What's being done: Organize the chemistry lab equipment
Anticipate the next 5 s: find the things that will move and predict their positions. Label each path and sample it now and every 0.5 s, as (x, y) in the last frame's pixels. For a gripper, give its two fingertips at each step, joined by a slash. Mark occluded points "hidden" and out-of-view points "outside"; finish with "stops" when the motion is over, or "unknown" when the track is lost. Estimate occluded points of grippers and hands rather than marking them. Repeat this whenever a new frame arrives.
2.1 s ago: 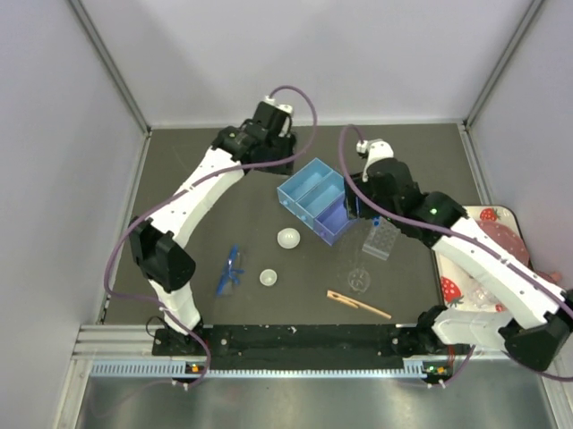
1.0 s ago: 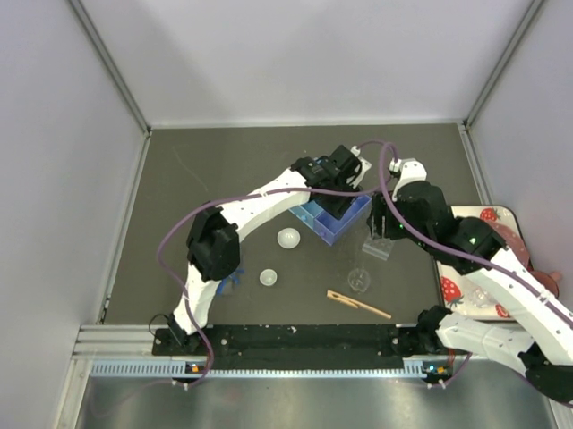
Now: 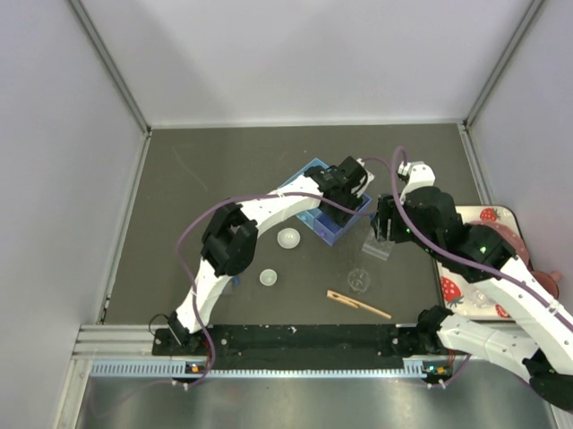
robot's left gripper: (331, 215)/(343, 225) (334, 216)/(346, 225) (334, 216)/(346, 225) (332, 212)/(343, 222) (327, 195)/(336, 209) (331, 204)/(333, 220) (334, 213)/(328, 229) (342, 213)/(334, 227) stops
robot's right gripper: (374, 221)/(396, 217) (373, 221)/(396, 218) (372, 223)/(395, 219) (370, 222)/(393, 218) (369, 223)/(391, 219) (366, 226)/(388, 221) (368, 226)/(390, 221) (369, 229)/(391, 224) (368, 231)/(390, 226) stops

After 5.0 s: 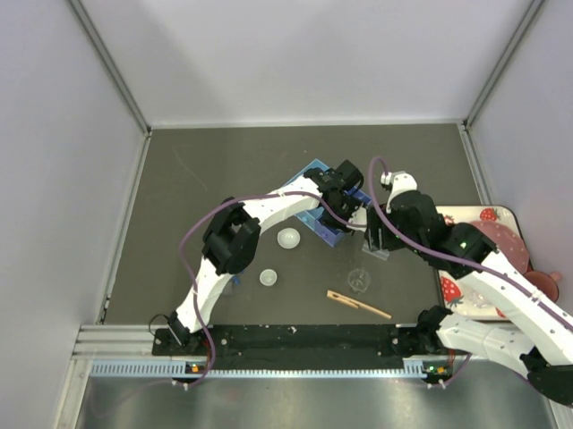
robot's left gripper: (344, 216)/(337, 229) (344, 215)/(337, 229) (344, 215)/(338, 229) (344, 213)/(338, 229) (347, 204)/(342, 224) (341, 195)/(337, 215) (332, 166)/(335, 188) (281, 183)/(294, 194) (249, 210)/(263, 215) (240, 214)/(255, 216) (239, 216)/(254, 217)
robot's right gripper: (367, 233)/(389, 228) (366, 234)/(389, 228) (365, 232)/(388, 227) (365, 232)/(388, 227) (363, 229)/(387, 224) (363, 229)/(387, 223) (361, 219)/(385, 213) (358, 253)/(380, 246) (364, 266)/(387, 262) (365, 276)/(384, 274) (364, 277)/(366, 277)

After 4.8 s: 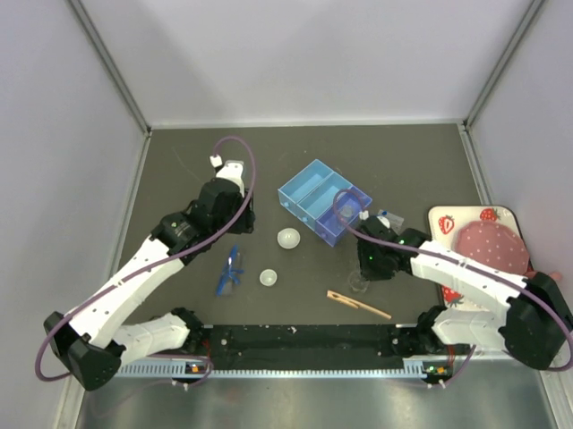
small clear glass beaker: (346, 213) (346, 213) (346, 213) (346, 213) (346, 213) hidden hidden hidden (355, 206) hidden (355, 205)
clear glass flask: (358, 279) (353, 262) (347, 247) (340, 232) (334, 218) (337, 220) (337, 220) (336, 221) (336, 221) (336, 221) hidden
robot's left gripper: (238, 215)/(254, 216) (239, 217)/(254, 219) (241, 219)/(257, 222) (243, 221)/(258, 224) (243, 221)/(258, 224) (244, 221)/(259, 224) (245, 222)/(260, 225) (246, 223)/(260, 226) (246, 223)/(260, 226) (245, 223)/(259, 226) (213, 218)/(233, 218)
robot's right gripper: (362, 278)/(371, 277) (361, 263)/(362, 263) (338, 206)/(338, 206) (344, 209)/(345, 209) (344, 215)/(345, 215) (348, 218)/(348, 218) (343, 220)/(343, 219) (338, 222)/(343, 221) (339, 213)/(344, 212) (330, 211)/(336, 209) (292, 244)/(300, 240)

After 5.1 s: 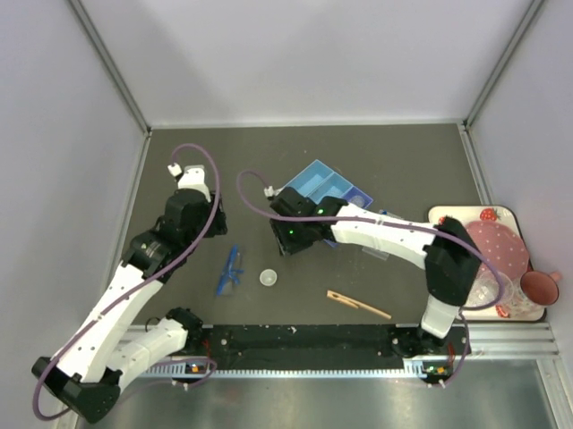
small white crucible: (269, 277) (269, 277) (268, 275) (265, 250) (314, 176) (325, 180) (331, 191) stops
robot's left gripper: (204, 216)/(224, 215) (199, 221)/(219, 219) (198, 224)/(218, 222) (200, 227)/(219, 225) (205, 229)/(224, 227) (206, 229)/(225, 228) (207, 229)/(226, 229) stops
robot's right gripper: (282, 253)/(290, 249) (272, 269)/(280, 265) (274, 272)/(275, 272) (273, 251)/(274, 251) (325, 170)/(325, 170) (338, 177)/(338, 177) (338, 192)/(338, 192) (338, 190)/(344, 189) (320, 187)/(328, 185) (294, 238)/(303, 236) (287, 243)/(298, 241)

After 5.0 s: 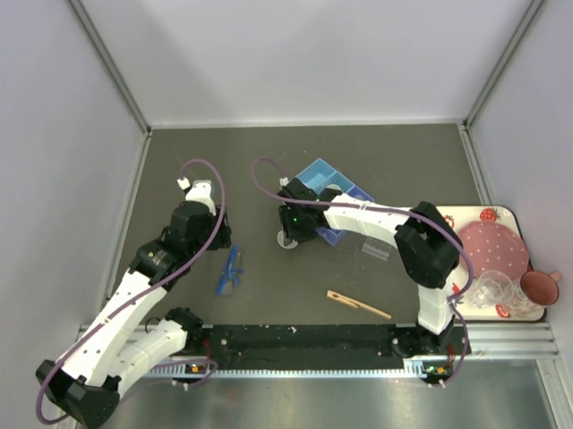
white evaporating dish: (288, 238) (288, 238) (286, 236) (299, 221) (323, 195) (329, 191) (323, 201) (320, 205) stops
robot's right gripper: (287, 242)/(298, 240) (293, 235)/(305, 234) (298, 238)/(299, 238) (299, 233)/(299, 233) (334, 180)/(334, 180) (340, 192)/(340, 192) (332, 199)/(333, 199) (319, 207)/(328, 203) (323, 191)/(335, 186) (340, 251)/(355, 244) (336, 306)/(353, 293)

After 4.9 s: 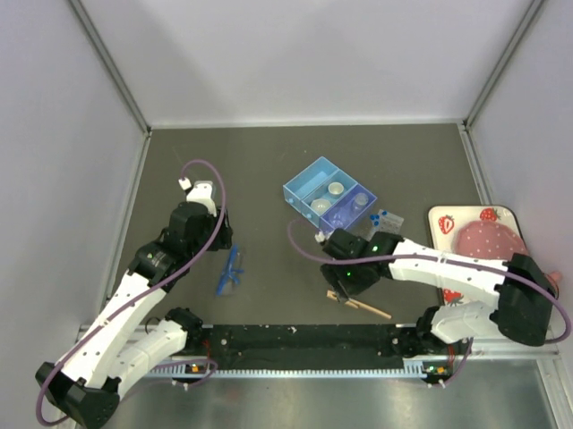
wooden test tube clamp: (358, 304) (353, 305) (346, 306) (335, 277) (316, 210) (311, 180) (312, 173) (314, 170) (315, 172) (313, 173) hidden
robot's right gripper: (341, 299)/(359, 287) (335, 310)/(351, 296) (340, 302)/(341, 301) (288, 222)/(289, 221) (317, 162)/(319, 162) (317, 162)/(318, 162) (324, 163)/(325, 164) (328, 160)/(329, 161) (324, 164)/(325, 165) (316, 161)/(324, 167) (300, 167)/(312, 168)

